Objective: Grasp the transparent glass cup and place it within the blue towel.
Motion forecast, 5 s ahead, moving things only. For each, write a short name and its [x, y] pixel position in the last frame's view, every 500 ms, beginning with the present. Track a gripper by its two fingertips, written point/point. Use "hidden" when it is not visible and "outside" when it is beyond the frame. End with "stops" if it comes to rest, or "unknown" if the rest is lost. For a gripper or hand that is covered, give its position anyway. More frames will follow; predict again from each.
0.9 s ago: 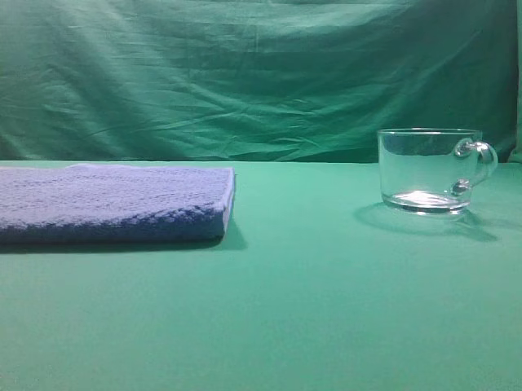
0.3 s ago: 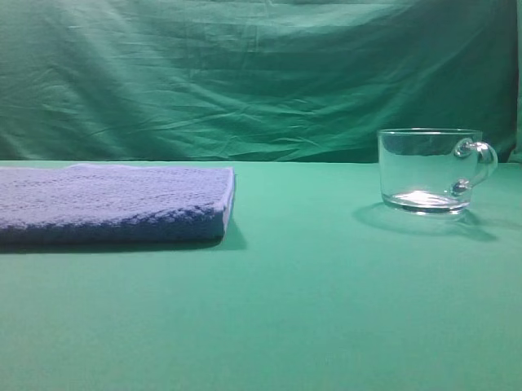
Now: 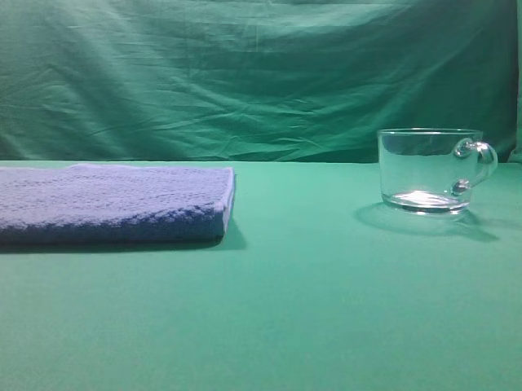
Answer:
transparent glass cup: [432, 171] [432, 171] [432, 171] [432, 171] [432, 171] [432, 171] [432, 171] [432, 169] [403, 145] [331, 87] [205, 37]
black robot gripper: outside outside outside outside outside outside [458, 123]/[473, 125] [459, 164]/[485, 163] [432, 161]/[461, 159] [361, 92]/[383, 93] [231, 35]/[249, 37]

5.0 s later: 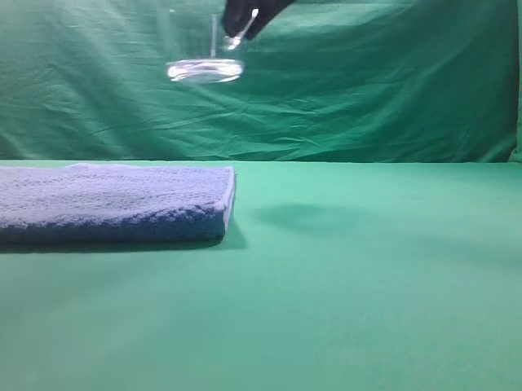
transparent glass cup: [205, 37] [87, 121] [44, 153] stops
black robot gripper: [231, 35]/[249, 37] [109, 125]/[128, 125] [66, 160]/[85, 159] outside outside outside outside outside outside outside outside

